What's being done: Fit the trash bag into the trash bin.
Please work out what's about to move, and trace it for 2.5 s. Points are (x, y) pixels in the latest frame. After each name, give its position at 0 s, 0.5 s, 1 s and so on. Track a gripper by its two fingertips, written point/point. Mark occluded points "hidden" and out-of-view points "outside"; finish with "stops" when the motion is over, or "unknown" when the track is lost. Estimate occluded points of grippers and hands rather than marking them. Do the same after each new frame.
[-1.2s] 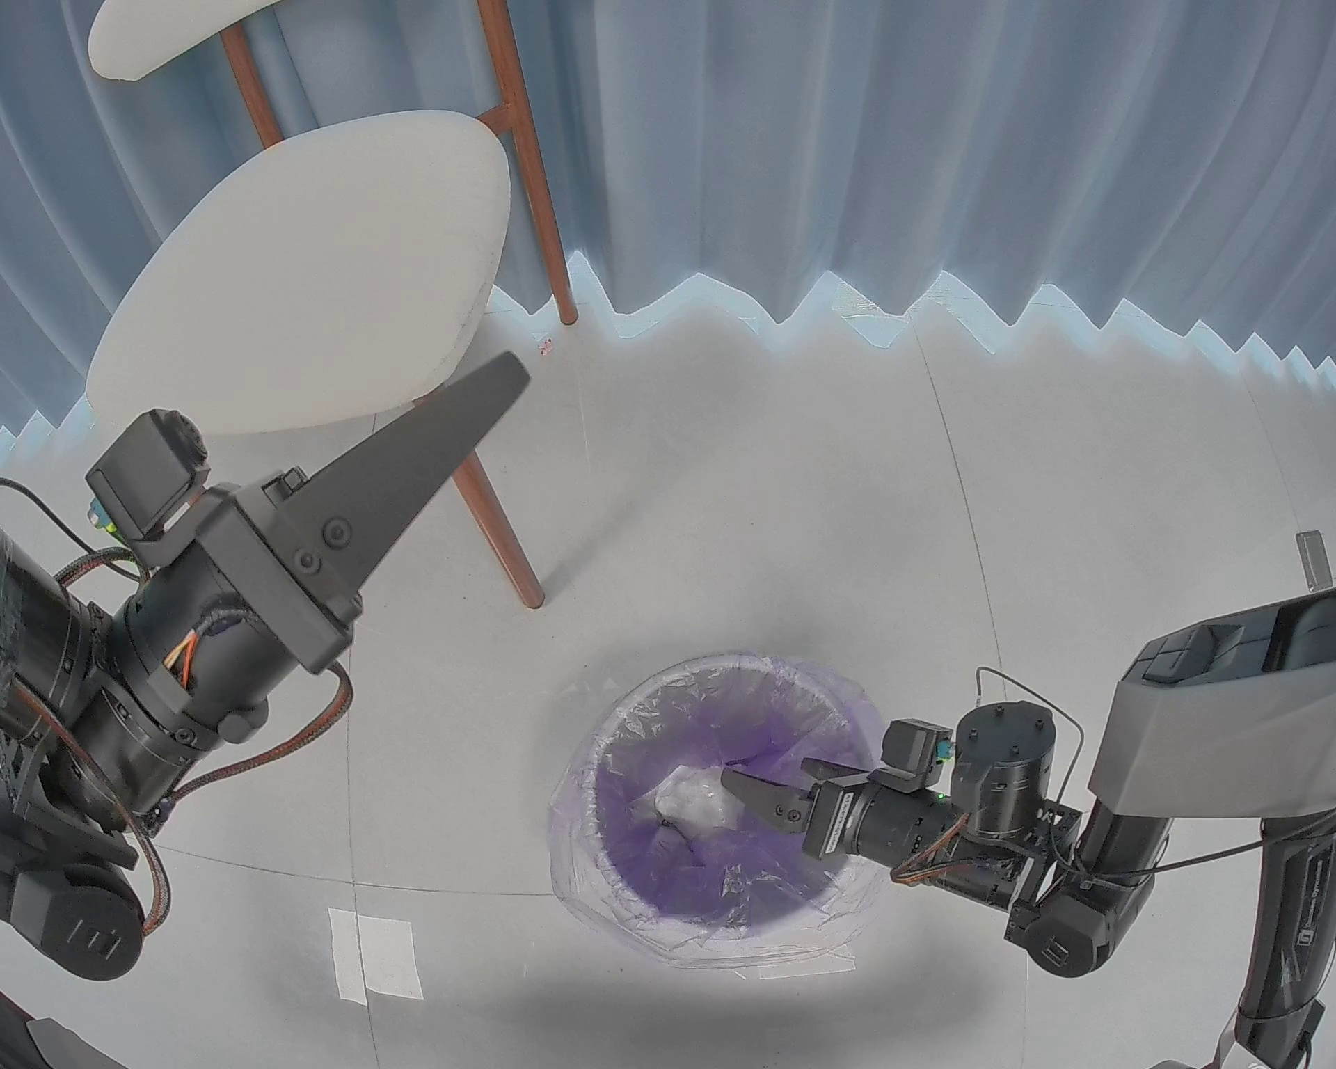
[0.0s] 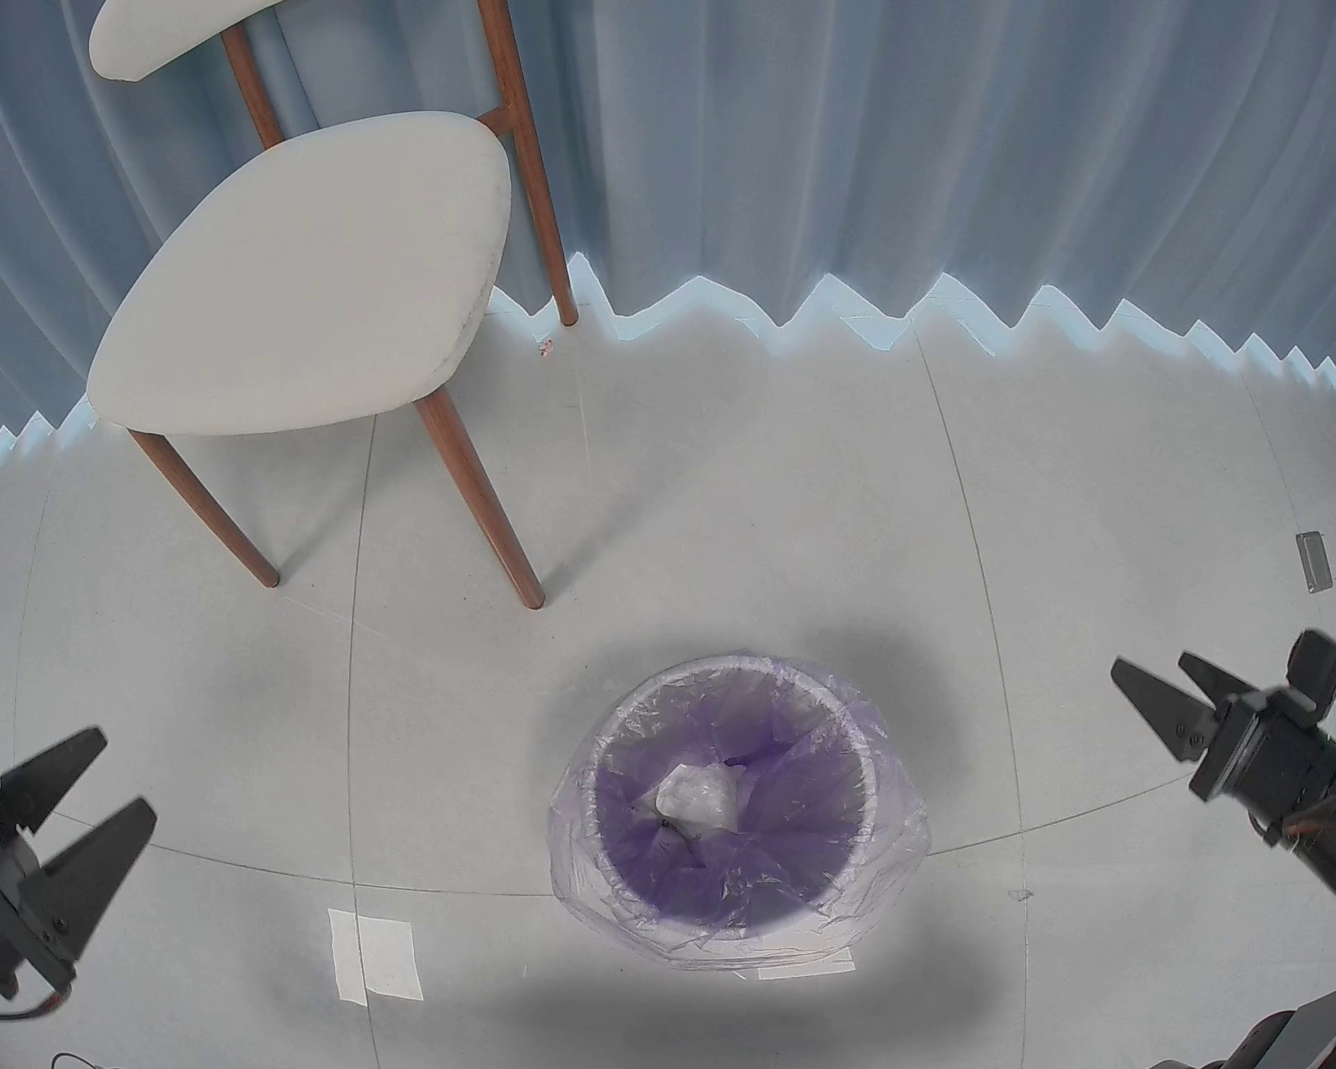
robot's left gripper: (101, 735)/(145, 809) (74, 880)/(161, 954) (52, 891)/(149, 944) stops
robot's right gripper: (1120, 675)/(1183, 670) (1018, 798)/(1095, 781) (857, 796)/(947, 779) (902, 840)/(994, 814) (1079, 780)/(1162, 751) (1229, 842)/(1298, 801)

